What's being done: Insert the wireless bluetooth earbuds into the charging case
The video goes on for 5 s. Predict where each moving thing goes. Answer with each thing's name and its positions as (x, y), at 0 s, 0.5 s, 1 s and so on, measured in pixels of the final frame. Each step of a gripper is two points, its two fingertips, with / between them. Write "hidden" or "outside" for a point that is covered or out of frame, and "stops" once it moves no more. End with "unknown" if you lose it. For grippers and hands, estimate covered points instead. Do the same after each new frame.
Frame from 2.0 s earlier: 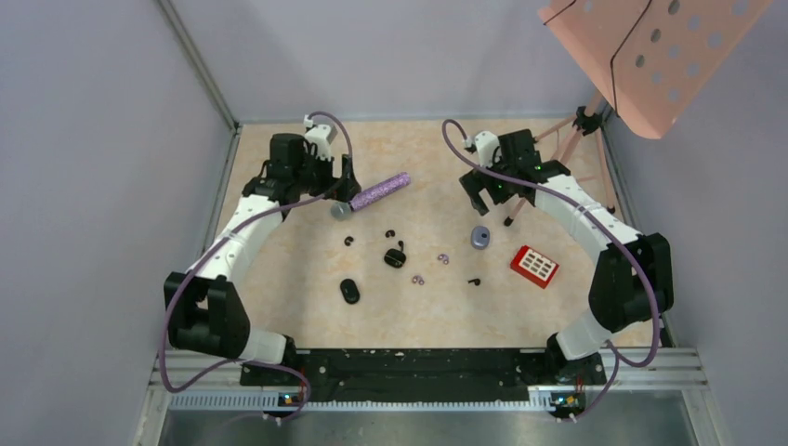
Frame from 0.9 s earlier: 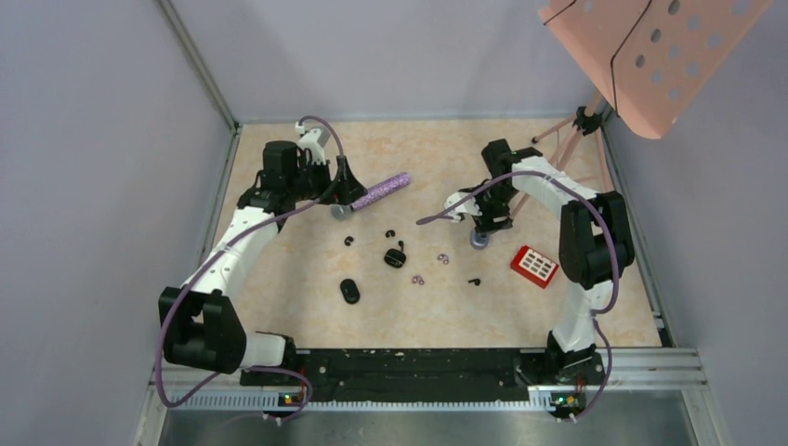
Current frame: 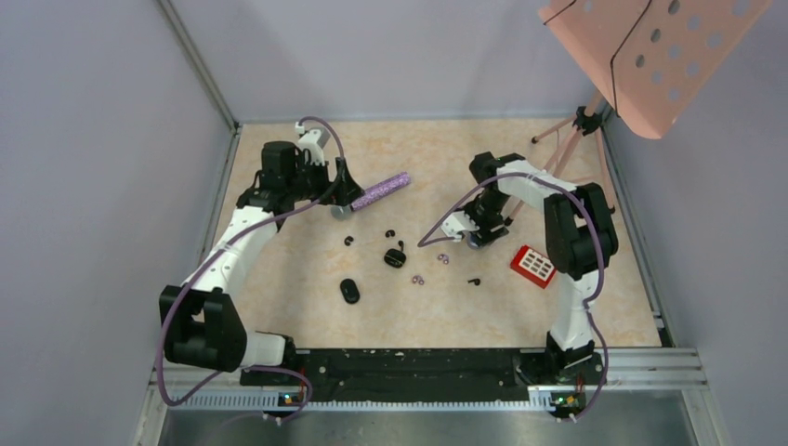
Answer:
lavender charging case: (475, 239) (457, 242) (412, 242) (411, 245) (410, 245) (409, 245) (410, 246) (410, 246) hidden (399, 240) (398, 240)
black earbud: (400, 245) (400, 245) (391, 244) (383, 246) stops
robot's left gripper: (336, 189)/(363, 192) (339, 189)/(364, 191) (346, 187)/(371, 188) (344, 192)/(369, 191) (334, 192)/(360, 191) (330, 196)/(356, 193) (327, 196)/(353, 192) (325, 198)/(351, 193) (326, 204)/(351, 198) (318, 204)/(344, 199) (304, 201)/(330, 194)
robot's right gripper: (488, 244)/(472, 227) (484, 246)/(476, 235) (470, 245)/(469, 229) (440, 238)/(444, 222) (413, 245)/(418, 230) (419, 245)/(425, 227) (406, 240)/(423, 225) (406, 250)/(421, 237) (399, 263)/(412, 252) (414, 248)/(412, 234) (414, 251)/(413, 229)

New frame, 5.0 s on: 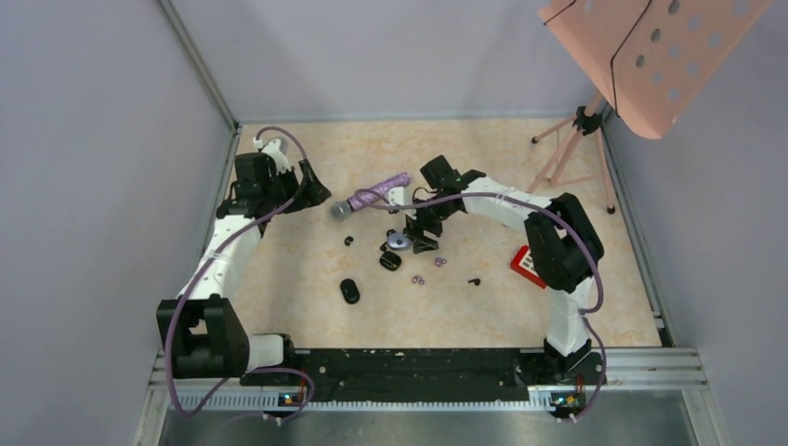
lavender charging case: (398, 240) (396, 240) (395, 241) (394, 240) (398, 201) (398, 167) (397, 156) (394, 154) (396, 167) (401, 178) (403, 176)
robot's left gripper: (304, 201)/(330, 194) (303, 201)/(329, 193) (303, 202)/(329, 194) (305, 203)/(330, 194) (335, 195)/(356, 190) (385, 155)/(396, 168) (390, 152)/(401, 164) (398, 160)/(403, 165) (400, 164)/(403, 170) (405, 179)/(406, 189) (408, 176)/(409, 186)
robot's right gripper: (414, 251)/(413, 229) (405, 246)/(405, 223) (404, 252)/(402, 231) (403, 248)/(402, 235) (406, 224)/(407, 209) (405, 173)/(409, 154) (403, 168)/(408, 150) (399, 168)/(404, 149) (409, 179)/(418, 143) (410, 181)/(412, 160) (412, 187)/(412, 176)

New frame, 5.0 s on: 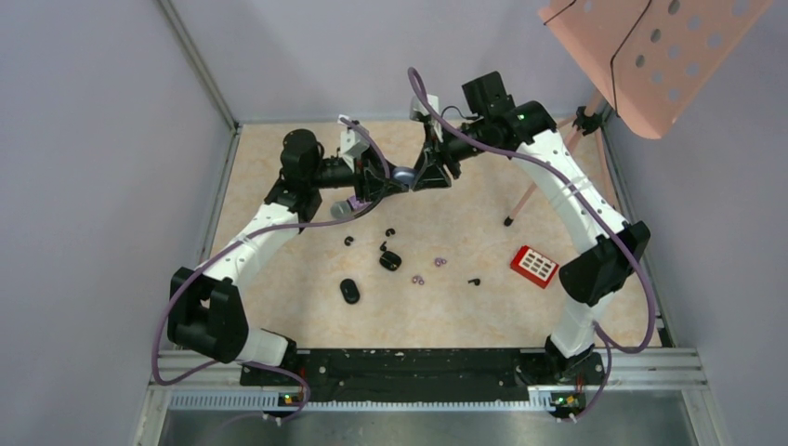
lavender charging case: (403, 176) (404, 176) (405, 179) (405, 180) (405, 180) (410, 179) (407, 176) (380, 163) (362, 161) stops
robot's left gripper: (408, 176)/(409, 186) (407, 179)/(409, 193) (407, 182)/(409, 192) (408, 184)/(410, 194) (408, 182)/(410, 192) (410, 186)/(412, 195) (408, 184)/(411, 192) (380, 173)/(384, 178) (363, 173)/(368, 176) stops
robot's right gripper: (412, 188)/(412, 175) (413, 184)/(413, 175) (415, 187)/(415, 178) (415, 190)/(416, 178) (412, 187)/(415, 175) (416, 176)/(421, 166) (418, 171)/(425, 156) (440, 214)/(443, 204) (443, 247)/(444, 239) (442, 254)/(443, 246) (439, 259)/(439, 251)

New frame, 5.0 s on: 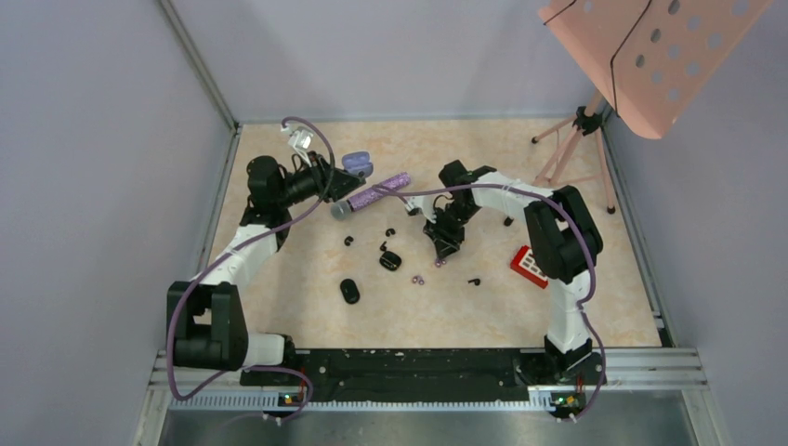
purple earbud: (440, 261) (438, 264) (438, 264) (438, 264) (437, 268) (436, 269) (436, 269) (436, 270) (437, 268) (429, 235) (422, 201)
robot's right gripper: (439, 259)/(439, 251) (441, 265)/(441, 258) (439, 260)/(438, 252) (435, 259)/(435, 251) (437, 268)/(436, 260) (438, 271)/(437, 263) (431, 260)/(430, 254) (431, 267)/(430, 262) (436, 270)/(434, 264) (438, 269)/(438, 269) (427, 218)/(427, 218)

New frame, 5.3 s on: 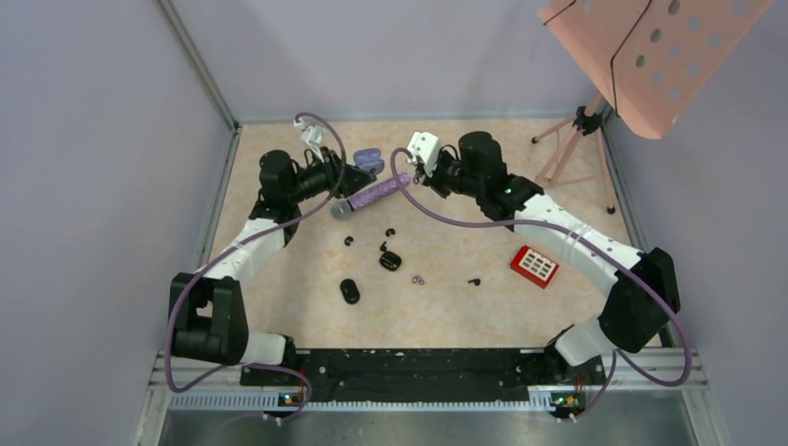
purple earbud: (417, 179) (393, 154) (383, 155) (377, 156) stops
robot's right gripper: (417, 173)/(418, 173) (390, 146)/(390, 146) (379, 142)/(379, 141) (375, 147)/(375, 146) stops

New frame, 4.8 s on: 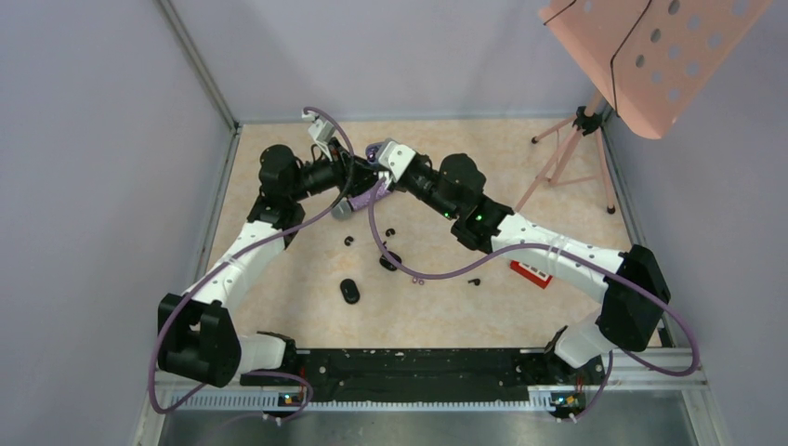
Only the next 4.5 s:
lavender charging case: (378, 155) (379, 155) (379, 154) (373, 149) (355, 144) (340, 146) (331, 145) stops
purple earbud: (374, 156) (374, 158) (377, 159) (373, 156) (356, 150) (341, 152) (332, 151) stops
purple earbud: (417, 280) (417, 280) (417, 280) (417, 280) (417, 280) (417, 280) (418, 279) (418, 277) (434, 261) (447, 251)
robot's left gripper: (384, 168)/(388, 173) (384, 168)/(388, 173) (384, 169)/(388, 174) (374, 161)/(379, 166) (355, 154)/(362, 156) (340, 158)/(347, 160) (331, 159)/(339, 160) stops
robot's right gripper: (374, 149)/(375, 147) (376, 151)/(377, 149) (380, 158)/(384, 151) (416, 175)/(425, 161) (423, 253)/(426, 248) (409, 271)/(418, 259) (410, 279)/(420, 266) (414, 278)/(419, 272) (422, 265)/(424, 263) (435, 249)/(452, 239)

